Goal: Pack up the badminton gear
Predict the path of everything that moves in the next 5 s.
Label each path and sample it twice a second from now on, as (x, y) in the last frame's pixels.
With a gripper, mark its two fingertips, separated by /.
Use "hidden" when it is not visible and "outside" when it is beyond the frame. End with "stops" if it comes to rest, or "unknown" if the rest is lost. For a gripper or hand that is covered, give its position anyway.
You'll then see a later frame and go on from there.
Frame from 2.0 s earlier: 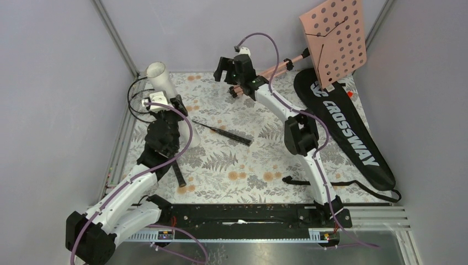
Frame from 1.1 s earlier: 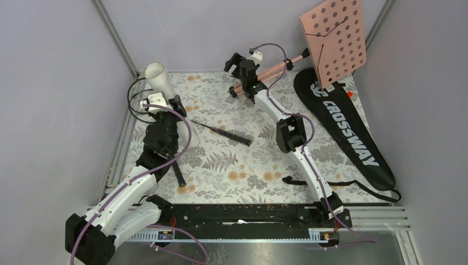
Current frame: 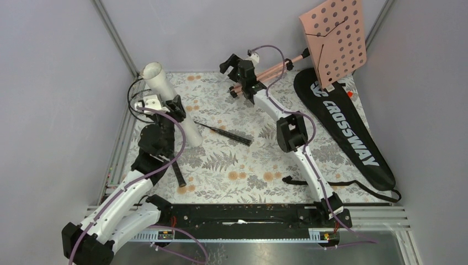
white shuttlecock tube: (172, 105) (194, 99) (216, 95) (232, 94) (252, 92) (277, 88) (282, 88) (288, 87) (292, 87) (294, 88) (297, 89)
robot's left gripper: (166, 98)/(177, 95) (191, 89)/(201, 91) (217, 82)/(223, 87) (226, 78)/(236, 87) (212, 53)/(224, 52) (222, 72)/(232, 63) (231, 74)/(236, 69) (234, 74)/(237, 71) (236, 71)/(245, 64) (234, 73)/(239, 63) (238, 75)/(249, 70)
robot's right gripper: (220, 66)/(234, 73) (227, 87)/(239, 70) (228, 115)/(234, 98) (219, 104)/(224, 94) (257, 89)/(270, 83) (268, 93)/(281, 88) (270, 93)/(284, 89) (278, 92)/(293, 88) (280, 94)/(295, 90) (282, 93)/(297, 90) (284, 93)/(299, 90)

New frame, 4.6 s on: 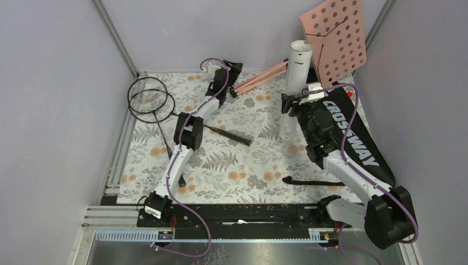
white shuttlecock tube: (295, 89) (297, 90) (300, 91) (303, 90) (306, 89) (304, 90) (302, 91) stops
pink music stand: (319, 49) (319, 49) (319, 49) (319, 49) (319, 49) (319, 49) (317, 48) (315, 48) (296, 43) (275, 41) (265, 44)
black Crossway racket bag: (344, 128) (344, 128) (344, 128) (344, 128) (344, 128) (344, 128) (343, 128) (342, 127) (331, 120) (319, 114) (314, 113)
robot's left gripper: (235, 74)/(241, 64) (241, 64)/(254, 64) (252, 73)/(264, 81) (256, 75)/(261, 80) (241, 56)/(244, 57) (253, 76)/(261, 93) (251, 75)/(258, 91) (247, 71)/(251, 78) (230, 66)/(235, 73) (205, 70)/(212, 76) (192, 81)/(200, 86)
robot's right gripper: (283, 93)/(298, 90) (286, 94)/(301, 91) (288, 95)/(303, 93) (291, 94)/(307, 92) (293, 93)/(309, 92) (293, 93)/(309, 92) (292, 95)/(308, 93) (289, 95)/(304, 93) stops

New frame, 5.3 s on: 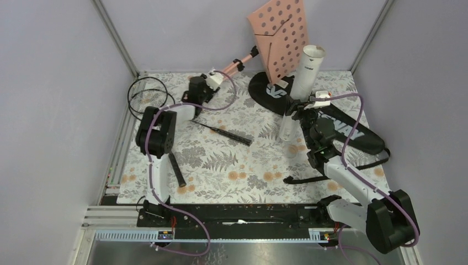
white shuttlecock tube: (300, 92) (314, 89) (313, 91) (314, 92) (313, 93) (316, 93) (323, 95) (327, 97) (328, 97) (316, 97) (304, 103)
pink music stand: (266, 46) (322, 67) (315, 67) stops
black Crossway racket bag: (315, 113) (355, 150) (353, 149) stops
white shuttlecock: hidden (211, 75) (211, 75) hidden (209, 75) (209, 75) (214, 79) (218, 87) (220, 98) (218, 112) (221, 117)
robot's left gripper: (203, 84)/(210, 90) (264, 102)/(272, 108) (261, 110)/(272, 115) (235, 73)/(255, 77) (201, 61)/(217, 59) (204, 70)/(215, 62) (215, 76)/(226, 71) (219, 77)/(231, 71) (220, 92)/(230, 88) (222, 107)/(234, 106) (211, 110)/(226, 112)
robot's right gripper: (288, 95)/(303, 93) (296, 93)/(312, 93) (296, 95)/(311, 94) (299, 95)/(315, 94) (299, 95)/(315, 95) (302, 95)/(318, 95) (306, 98)/(322, 98) (310, 99)/(326, 99) (310, 99)/(326, 100) (299, 101)/(315, 100) (289, 108)/(303, 104)

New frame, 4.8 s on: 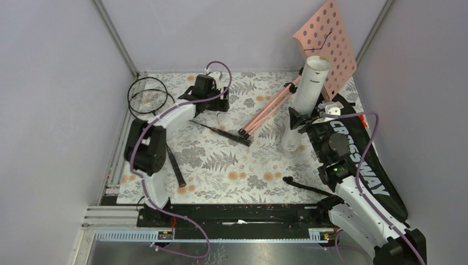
white shuttlecock tube: (305, 102) (301, 105) (300, 106) (302, 106) (304, 104) (306, 103) (297, 106) (264, 121) (246, 130) stops
white shuttlecock: (221, 117) hidden hidden hidden (222, 99) (222, 110) (221, 110) (220, 76) (225, 70) (234, 84) (239, 98)
robot's left gripper: (214, 105)/(228, 106) (219, 118)/(233, 121) (227, 106)/(241, 108) (228, 91)/(245, 94) (220, 97)/(236, 96) (229, 104)/(232, 104) (228, 108)/(228, 108) (221, 50)/(221, 50) (219, 44)/(219, 44) (232, 58)/(232, 58) (241, 79)/(241, 79)
robot's right gripper: (290, 107)/(305, 103) (287, 110)/(302, 106) (287, 110)/(301, 107) (289, 109)/(304, 106) (292, 108)/(306, 105) (293, 106)/(308, 104) (288, 108)/(303, 105) (257, 128)/(264, 118) (235, 148)/(238, 134) (237, 147)/(240, 133) (238, 145)/(242, 131)

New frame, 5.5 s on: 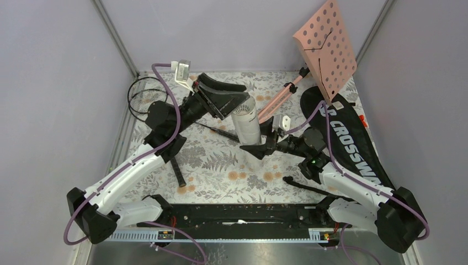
white shuttlecock tube: (249, 132) (253, 129) (253, 129) (247, 132) (241, 129) (237, 127) (217, 123) (200, 119) (196, 115) (198, 112) (208, 119)
white shuttlecock: (244, 108) (252, 102) (251, 97) (241, 97) (234, 96) (231, 97) (214, 96) (198, 93) (194, 90) (194, 87) (204, 94)
robot's left gripper: (246, 86)/(248, 93) (205, 89)/(216, 105) (249, 128)/(256, 147) (248, 119)/(263, 135) (243, 110)/(259, 118) (243, 112)/(255, 119) (219, 106)/(233, 111) (200, 104)/(213, 107) (195, 100)/(209, 103) (197, 97)/(210, 100) (212, 104)/(224, 111)
robot's right gripper: (240, 145)/(243, 130) (244, 144)/(248, 129) (244, 144)/(249, 129) (237, 145)/(243, 132) (232, 141)/(239, 128) (230, 142)/(241, 124) (254, 133)/(272, 120) (278, 132)/(300, 129) (293, 140)/(315, 142) (283, 138)/(300, 139) (279, 147)/(290, 147)

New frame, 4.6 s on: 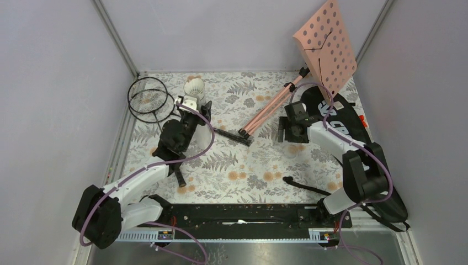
white shuttlecock tube: (198, 112) (210, 120) (213, 127) (228, 127) (245, 127) (253, 127) (256, 127) stops
white shuttlecock: (195, 86) (205, 95) (209, 105) (224, 104) (244, 103) hidden hidden hidden hidden hidden hidden
translucent tube lid: (285, 147) (285, 147) (285, 147) (277, 119) (267, 92) (262, 95) (259, 101) (259, 104) (260, 104) stops
robot's left gripper: (198, 97)/(211, 101) (214, 106)/(225, 113) (221, 113)/(230, 123) (232, 117)/(239, 129) (258, 117)/(260, 130) (271, 118)/(273, 131) (272, 119)/(273, 132) (273, 120)/(274, 134) stops
robot's right gripper: (282, 140)/(298, 141) (279, 149)/(288, 149) (282, 151)/(282, 151) (277, 117)/(277, 117) (261, 100)/(261, 100) (261, 96)/(261, 96) (258, 109)/(258, 109) (260, 111)/(260, 111) (260, 110)/(260, 110) (266, 109)/(266, 109) (262, 111)/(262, 111)

